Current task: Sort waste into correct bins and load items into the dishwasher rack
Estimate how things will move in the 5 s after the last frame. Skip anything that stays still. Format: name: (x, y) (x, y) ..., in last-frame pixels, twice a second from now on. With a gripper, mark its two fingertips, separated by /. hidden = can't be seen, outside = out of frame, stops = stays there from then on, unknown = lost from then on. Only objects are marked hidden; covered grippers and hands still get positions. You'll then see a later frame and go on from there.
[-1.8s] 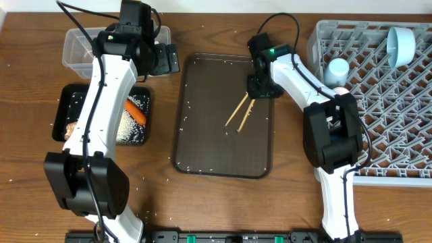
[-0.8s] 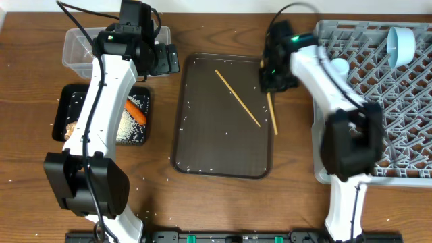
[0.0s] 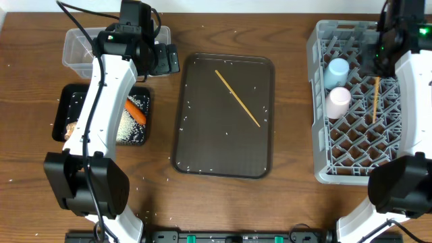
wooden chopstick: (377, 86) (379, 98) stops
wooden chopstick: (237, 99) (237, 99) (237, 99) (237, 99) (237, 99) (237, 99) (234, 101) (237, 96) (254, 98) (252, 103) (237, 119)
robot's right gripper: (379, 69)/(380, 69) (365, 83)/(388, 84) (325, 79)/(353, 79) (274, 74)/(294, 68) (233, 102)/(246, 92) (235, 109)/(243, 102) (240, 107)/(240, 107) (242, 105)/(242, 105) (290, 65)/(290, 65) (299, 66)/(310, 64) (242, 115)/(255, 105)

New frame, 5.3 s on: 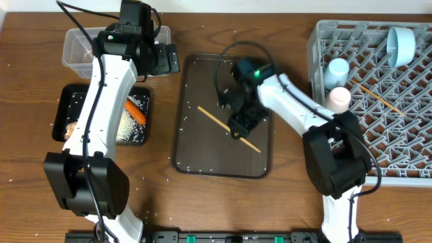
wooden chopstick: (229, 129) (216, 146) (212, 152) (213, 149) (218, 138) (222, 120) (224, 93) (302, 59) (333, 78) (351, 88) (351, 88)
robot's right gripper: (235, 138)/(246, 126) (236, 145)/(245, 134) (215, 161)/(226, 138) (212, 162)/(219, 139) (227, 138)/(231, 131) (230, 138)/(230, 138) (233, 98)/(233, 98) (309, 66)/(309, 66) (366, 71)/(366, 71) (366, 78)/(376, 79) (351, 78)/(367, 83)

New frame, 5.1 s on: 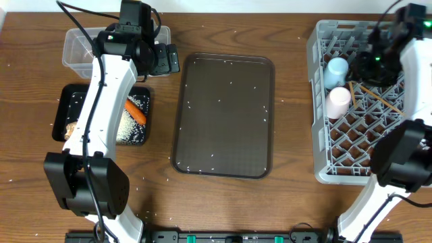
wooden chopstick: (351, 88) hidden hidden hidden (383, 72) (377, 77) (363, 88) (353, 100) stops
robot's right gripper: (345, 81)/(361, 84) (351, 96)/(365, 98) (352, 106)/(352, 106) (358, 100)/(358, 100) (387, 85)/(387, 85) (381, 87)/(381, 87) (370, 84)/(388, 89) (370, 85)/(391, 91) (379, 93)/(404, 102) (391, 105)/(410, 115) (391, 111)/(396, 113)

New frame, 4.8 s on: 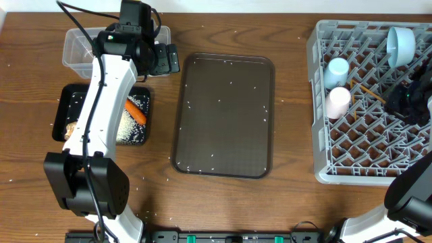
wooden chopstick: (379, 98) (377, 96) (377, 90) (371, 93) (366, 96) stops
robot's right gripper: (388, 109)/(397, 114) (391, 110)/(391, 110) (391, 99)/(391, 99) (358, 98)/(383, 109) (366, 92)/(389, 101) (338, 81)/(359, 83) (312, 82)/(351, 81) (312, 71)/(352, 68) (309, 102)/(346, 96) (303, 143)/(338, 138) (307, 141)/(343, 135)

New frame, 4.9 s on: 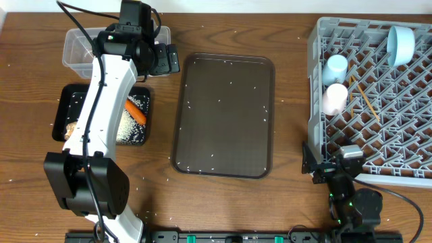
robot's left gripper: (140, 67)/(173, 63) (140, 67)/(173, 63) (141, 67)/(173, 63) (140, 67)/(173, 63) (140, 66)/(173, 62) (158, 44)/(191, 45) (139, 81)/(174, 83) (119, 131)/(154, 128) (112, 143)/(146, 138) (108, 141)/(143, 136) (109, 141)/(144, 136)

